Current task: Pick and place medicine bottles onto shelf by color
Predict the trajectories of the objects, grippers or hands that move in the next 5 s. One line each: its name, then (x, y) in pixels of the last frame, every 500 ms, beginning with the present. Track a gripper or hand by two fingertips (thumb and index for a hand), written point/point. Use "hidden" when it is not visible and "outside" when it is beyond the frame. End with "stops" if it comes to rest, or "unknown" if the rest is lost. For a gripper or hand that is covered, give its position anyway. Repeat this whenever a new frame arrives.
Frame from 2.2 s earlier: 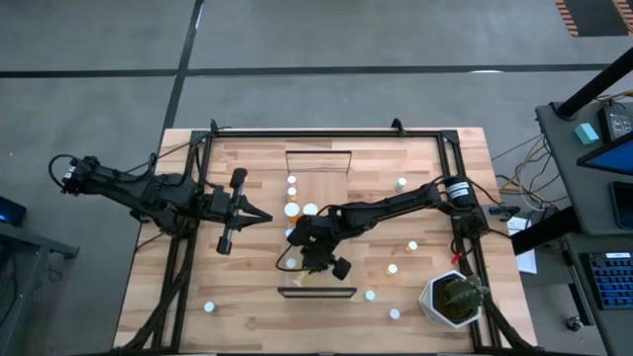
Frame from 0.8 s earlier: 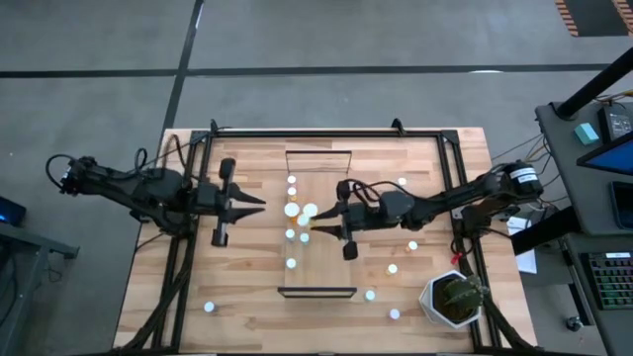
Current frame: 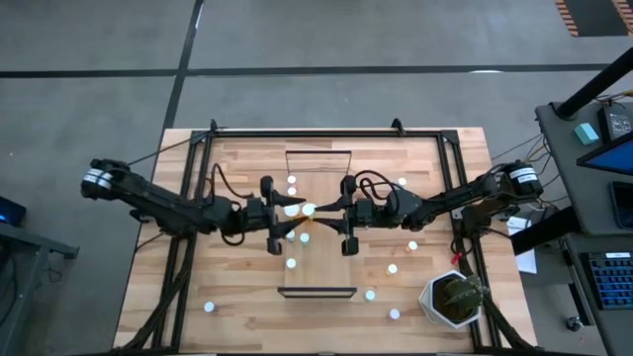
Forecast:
yellow medicine bottle with white cap: (308, 213) (308, 214) (309, 214) (307, 216) (306, 214) (306, 214) (306, 214) (307, 214) (314, 220) (323, 242) (328, 246)
robot's left gripper: (306, 202)/(308, 217) (313, 205)/(315, 219) (313, 210)/(314, 215) (309, 212)/(309, 218) (307, 209)/(307, 215) (307, 208)/(308, 214) (307, 208)/(308, 214) (306, 205)/(308, 216) (294, 213)/(295, 228) (286, 232)/(285, 248) (285, 239)/(283, 254)
robot's right gripper: (314, 216)/(314, 210) (314, 216)/(314, 211) (314, 218)/(314, 209) (319, 219)/(320, 203) (308, 219)/(308, 203) (302, 220)/(302, 203) (302, 214)/(302, 207) (303, 215)/(303, 207) (311, 225)/(311, 217) (318, 243)/(317, 236) (327, 247)/(327, 240)

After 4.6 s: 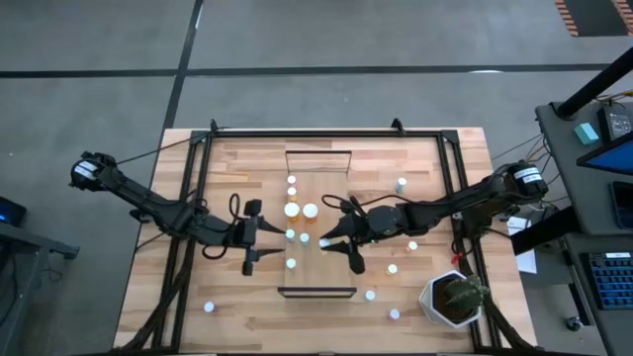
yellow medicine bottle with white cap: (324, 246) (328, 246) (314, 255) (310, 262) stops
robot's left gripper: (286, 234)/(284, 249) (286, 241)/(283, 256) (285, 249)/(282, 263) (283, 253)/(279, 267) (283, 253)/(279, 267) (283, 252)/(279, 267) (283, 252)/(279, 267) (283, 252)/(279, 267) (282, 236)/(281, 250) (287, 229)/(287, 242) (291, 226)/(292, 239)
robot's right gripper: (321, 247)/(320, 240) (326, 247)/(325, 241) (311, 256)/(310, 250) (306, 262)/(305, 255) (306, 265)/(305, 258) (306, 266)/(305, 258) (307, 267)/(305, 256) (307, 267)/(305, 255) (309, 265)/(307, 253) (313, 261)/(311, 249) (313, 261)/(311, 248)

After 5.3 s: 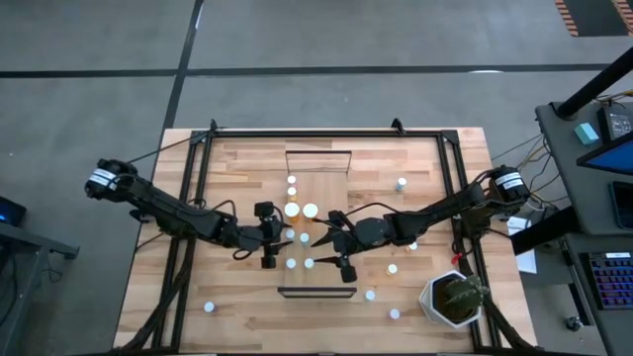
passerby's hand: outside outside (111, 150)/(113, 157) (135, 116)/(132, 127) (96, 53)/(92, 63) outside outside outside outside outside outside
robot's left gripper: (292, 227)/(293, 240) (292, 230)/(293, 237) (292, 231)/(293, 239) (292, 232)/(293, 240) (292, 231)/(293, 239) (292, 231)/(293, 243) (287, 226)/(288, 243) (277, 212)/(276, 231) (264, 201)/(264, 221) stops
robot's right gripper: (313, 260)/(311, 247) (313, 260)/(311, 247) (314, 260)/(311, 247) (314, 260)/(312, 248) (314, 260)/(311, 247) (314, 260)/(312, 248) (317, 242)/(318, 230) (377, 186)/(384, 180) (390, 185)/(403, 180) stops

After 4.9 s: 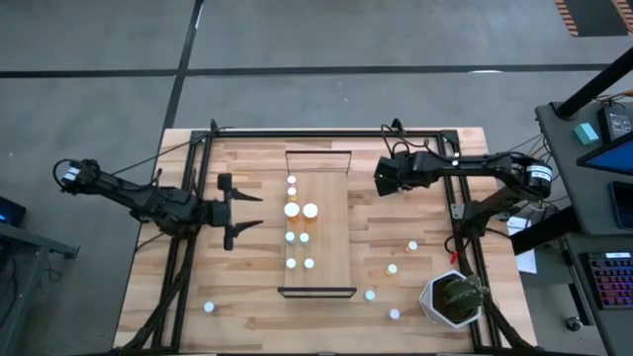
green medicine bottle with white cap: (401, 185) hidden hidden hidden hidden hidden hidden hidden (324, 257) hidden hidden
robot's right gripper: (394, 183)/(407, 179) (394, 183)/(401, 181) (393, 180)/(400, 177) (357, 193)/(361, 189) (328, 223)/(329, 216) (313, 229)/(314, 222) (316, 225)/(316, 217) (319, 232)/(320, 224) (321, 252)/(320, 244) (332, 261)/(332, 253) (334, 249)/(336, 243)

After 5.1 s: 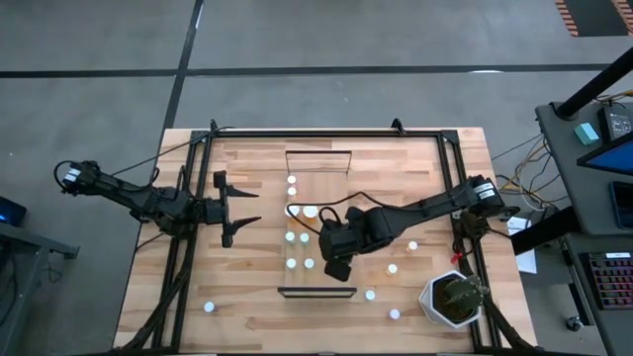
robot's left gripper: (259, 197)/(261, 216) (259, 197)/(261, 216) (259, 197)/(261, 216) (259, 197)/(261, 216) (259, 197)/(261, 216) (259, 197)/(261, 216) (259, 197)/(261, 216) (259, 197)/(261, 216) (274, 208)/(273, 228) (310, 231)/(306, 250) (326, 225)/(323, 242)
robot's right gripper: (334, 250)/(337, 244) (335, 250)/(337, 244) (324, 247)/(327, 240) (315, 242)/(317, 236) (311, 245)/(312, 238) (315, 248)/(316, 241) (318, 249)/(319, 241) (315, 249)/(318, 238) (327, 243)/(326, 231) (342, 228)/(341, 218) (353, 226)/(352, 216)

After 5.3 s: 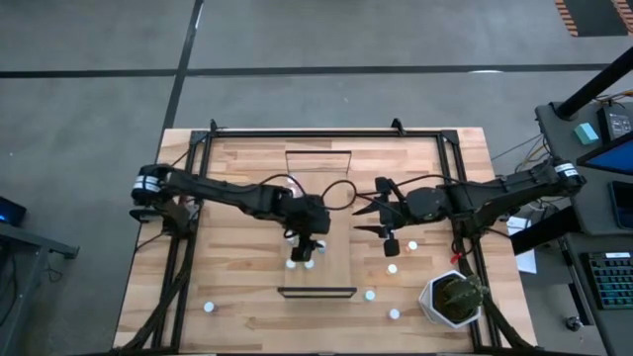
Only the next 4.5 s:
green medicine bottle with white cap: (320, 247) (320, 247) (320, 247) (321, 247) (321, 248) (318, 249) (311, 249) (302, 247) (294, 247) (286, 247)
robot's left gripper: (325, 233)/(322, 246) (324, 237)/(321, 253) (325, 237)/(322, 252) (325, 239)/(323, 250) (325, 241)/(323, 248) (321, 243)/(320, 250) (315, 245)/(314, 252) (310, 246)/(308, 253) (300, 246)/(298, 254) (290, 244)/(288, 251)

